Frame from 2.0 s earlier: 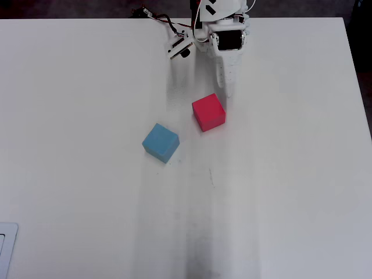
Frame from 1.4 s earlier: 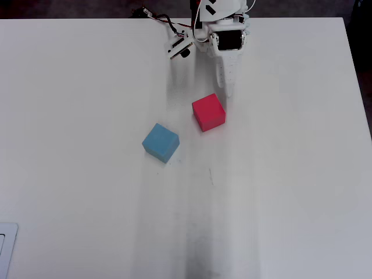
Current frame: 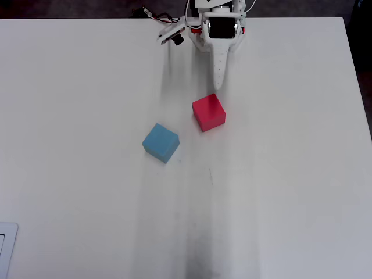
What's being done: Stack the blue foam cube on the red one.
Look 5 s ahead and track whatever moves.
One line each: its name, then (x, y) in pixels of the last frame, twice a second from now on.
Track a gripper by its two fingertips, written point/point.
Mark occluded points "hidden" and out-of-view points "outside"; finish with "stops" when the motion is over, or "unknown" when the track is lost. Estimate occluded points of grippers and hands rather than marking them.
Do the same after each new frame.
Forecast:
blue foam cube: (161, 143) (161, 143) (161, 143) (161, 145) (161, 146) (161, 147) (163, 131) (189, 99) (209, 94) (205, 101) (207, 100)
white robot gripper: (217, 89)/(218, 83) (151, 109)/(171, 95) (128, 134)/(158, 119) (135, 153)/(164, 133) (144, 159)/(169, 139) (149, 157)/(170, 139) (149, 139)/(173, 123) (180, 105)/(200, 91) (203, 102)/(217, 85) (198, 109)/(213, 93) (201, 108)/(214, 92)

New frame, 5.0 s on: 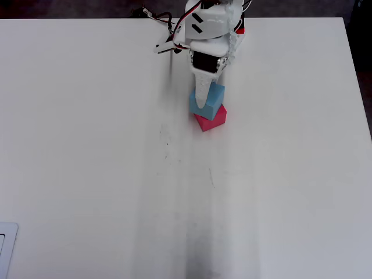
white robot gripper: (201, 108)/(214, 92) (196, 107)/(211, 91) (198, 100)/(212, 82) (225, 88)/(227, 80) (231, 93)/(230, 86) (233, 98)/(232, 90) stops

